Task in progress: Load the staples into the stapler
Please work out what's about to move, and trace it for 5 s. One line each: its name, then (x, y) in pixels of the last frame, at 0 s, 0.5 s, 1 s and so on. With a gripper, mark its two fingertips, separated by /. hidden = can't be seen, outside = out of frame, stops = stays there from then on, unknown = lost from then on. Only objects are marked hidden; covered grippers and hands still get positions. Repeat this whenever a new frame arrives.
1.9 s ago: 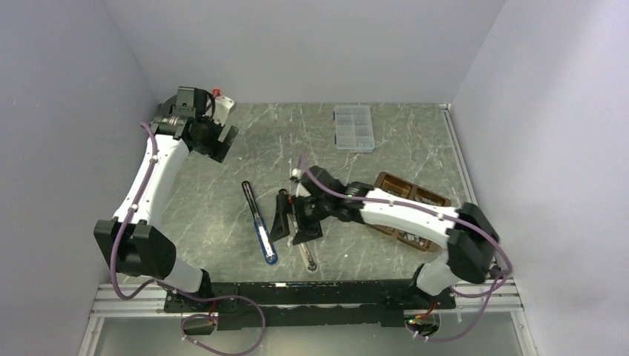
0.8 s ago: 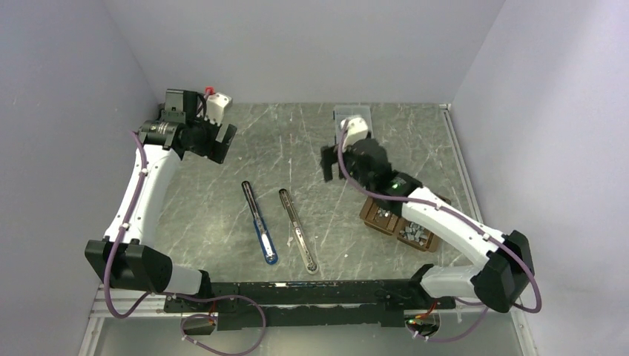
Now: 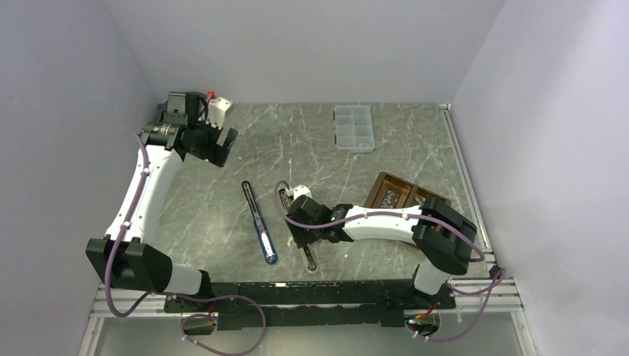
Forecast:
silver opened stapler: (298, 230) (293, 220) stops
brown staple tray: (406, 211) (406, 211) (406, 211) (406, 211) (406, 211) (405, 214) (405, 214) (401, 212) (384, 202) (374, 197) (374, 197)
robot's left gripper: (199, 145)/(226, 158) (199, 145)/(226, 158) (199, 147)/(226, 161) (203, 145)/(229, 159) (213, 146)/(238, 159) (219, 144)/(242, 156) (222, 143)/(245, 155) (223, 142)/(245, 154) (226, 146)/(247, 157) stops
robot's right gripper: (295, 239)/(308, 232) (292, 225)/(298, 224) (289, 213)/(308, 210) (374, 171)/(396, 180) (396, 196)/(411, 204) (398, 204)/(412, 211) (401, 209)/(416, 218) (392, 216)/(401, 221) (362, 199)/(372, 202) (372, 202)/(384, 206) (377, 218)/(385, 221)

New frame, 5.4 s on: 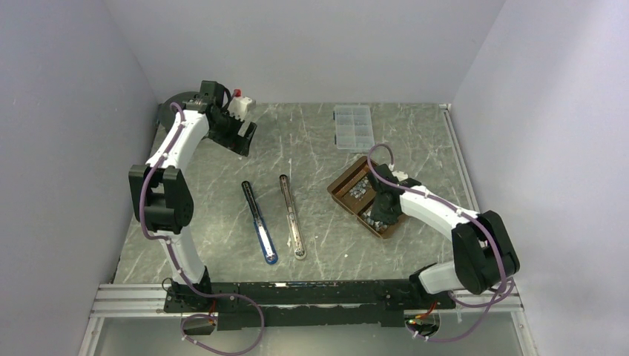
robot's right gripper: (377, 220)/(384, 222) (382, 219)/(383, 219) (377, 208)/(386, 211) (379, 217)/(388, 220) (379, 218)/(383, 219) (382, 217)/(385, 217) (364, 211)/(367, 212) (335, 237)/(338, 237) (319, 241)/(332, 240) (343, 204)/(358, 205) (381, 205)/(394, 210)

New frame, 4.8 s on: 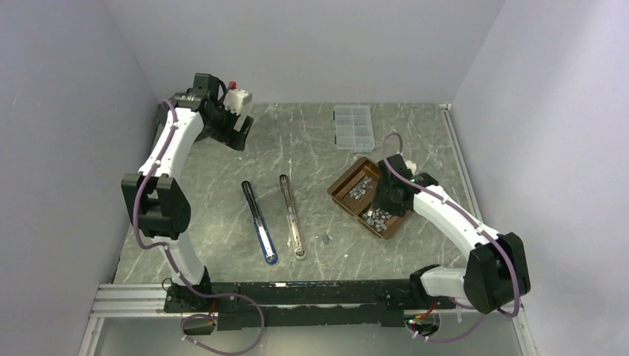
robot's right gripper: (375, 208)/(389, 212) (381, 203)/(392, 208) (390, 192)/(400, 197) (388, 188)/(396, 191) (388, 189)/(394, 191) (391, 191)/(393, 192) (394, 186)/(395, 187) (388, 189)/(394, 192) (388, 190)/(392, 191) (389, 188)/(392, 189) (374, 193)/(377, 194)

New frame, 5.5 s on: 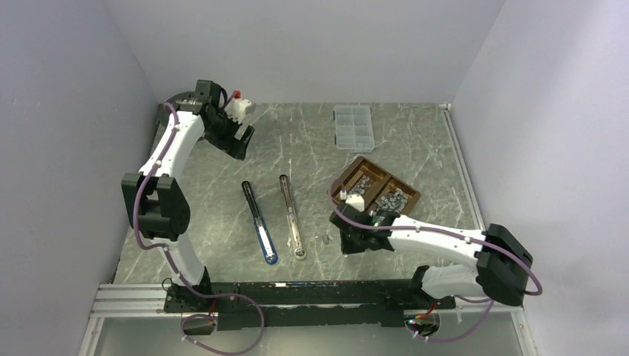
robot's left gripper: (224, 145)/(245, 158) (226, 147)/(246, 160) (228, 149)/(247, 162) (227, 148)/(246, 161) (223, 145)/(243, 159) (218, 145)/(233, 173) (241, 147)/(243, 179) (255, 147)/(256, 170) (255, 136)/(261, 168) (257, 149)/(264, 182) (254, 145)/(263, 175)
robot's right gripper: (344, 248)/(346, 248) (331, 253)/(342, 252) (333, 251)/(345, 249) (335, 248)/(342, 246) (335, 251)/(338, 251) (305, 213)/(307, 213) (271, 180)/(272, 180) (264, 164)/(264, 165) (265, 162)/(265, 163) (266, 155)/(265, 156) (265, 155)/(265, 156)

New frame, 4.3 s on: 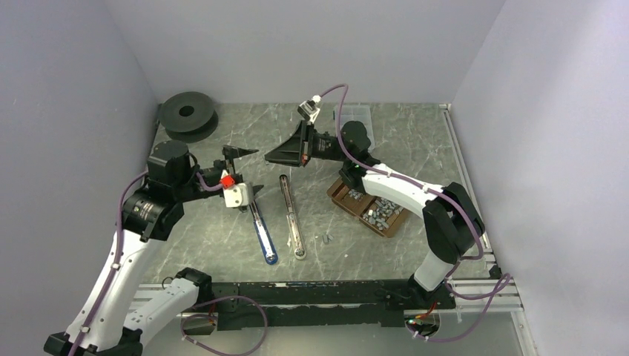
small staple strip: (266, 162) (265, 162) (264, 162) (262, 161) (264, 162) (271, 168) (279, 189) hidden hidden hidden (333, 253)
robot's left gripper: (258, 151)/(264, 185) (254, 145)/(263, 177) (258, 146)/(265, 171) (261, 150)/(265, 163) (262, 154)/(264, 162) (271, 159)/(272, 167) (293, 204)/(291, 211) (326, 245)/(321, 248) (335, 257)/(330, 259) (342, 242)/(321, 258) (298, 170)/(290, 202)
robot's right gripper: (265, 157)/(265, 158) (266, 154)/(265, 155) (263, 156)/(262, 157) (260, 156)/(259, 157) (259, 155)/(258, 157) (270, 159)/(267, 163) (318, 141)/(323, 141) (345, 167)/(361, 173) (355, 174)/(373, 180) (359, 179)/(378, 186) (338, 215)/(357, 217)

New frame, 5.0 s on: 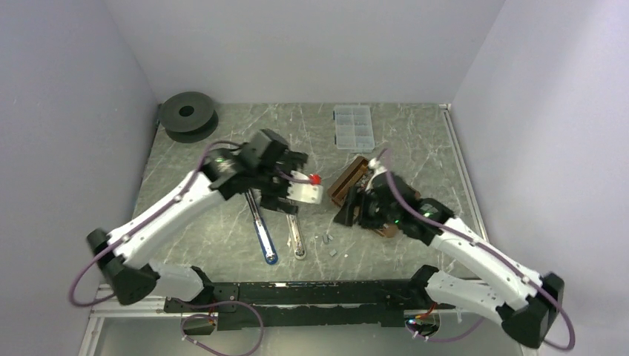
robot's left gripper: (293, 167)/(287, 200) (240, 155)/(252, 185) (209, 155)/(231, 175) (200, 154)/(223, 170) (199, 157)/(222, 171) (198, 156)/(221, 170) (197, 156)/(221, 171) (197, 158)/(221, 172) (196, 160)/(220, 173) stops
robot's right gripper: (335, 220)/(354, 222) (322, 264)/(343, 265) (318, 259)/(336, 260) (320, 250)/(335, 251) (322, 248)/(336, 247) (326, 248)/(334, 247) (329, 247)/(331, 247) (322, 251)/(324, 250) (301, 233)/(303, 232) stops

